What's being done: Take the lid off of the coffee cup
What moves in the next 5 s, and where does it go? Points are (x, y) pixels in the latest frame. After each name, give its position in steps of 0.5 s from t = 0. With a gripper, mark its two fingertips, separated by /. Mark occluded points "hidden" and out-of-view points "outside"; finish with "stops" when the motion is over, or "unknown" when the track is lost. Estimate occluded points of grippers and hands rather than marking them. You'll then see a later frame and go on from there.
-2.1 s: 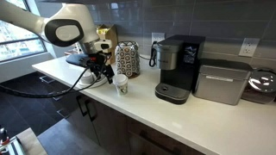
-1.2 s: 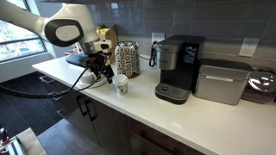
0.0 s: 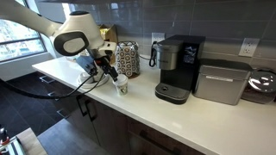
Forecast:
gripper: (116, 81)/(107, 75) (120, 80)/(112, 74) (122, 81)/(114, 75) (122, 82)/(114, 76) (123, 82)/(115, 75) (123, 83)/(116, 76) stops

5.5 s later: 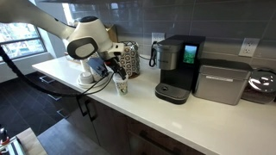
white coffee cup lid: (120, 77) (114, 76) (108, 76) (101, 75) (92, 74) (85, 74) (81, 74) (79, 74) (78, 74) (78, 73) (80, 73)
gripper: (124, 79)/(117, 74) (121, 77)/(113, 73) (115, 76)/(106, 73) (107, 75)/(97, 73) (99, 75)/(88, 74) (92, 74)/(81, 74) (88, 73)/(77, 74) (86, 73)/(74, 73) (84, 72)/(73, 73) (85, 72)/(73, 72) (86, 71)/(75, 72)

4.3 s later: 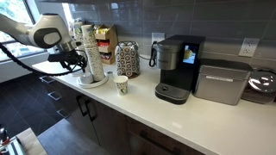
white coffee cup lid: (78, 73) (79, 73) (81, 73) (82, 73) (83, 73) (84, 73) stops
gripper: (84, 72)/(73, 72) (85, 71)/(74, 72) (87, 72)/(76, 72) (87, 72)/(77, 72) (88, 71)/(78, 71) (89, 71)/(79, 71) stops

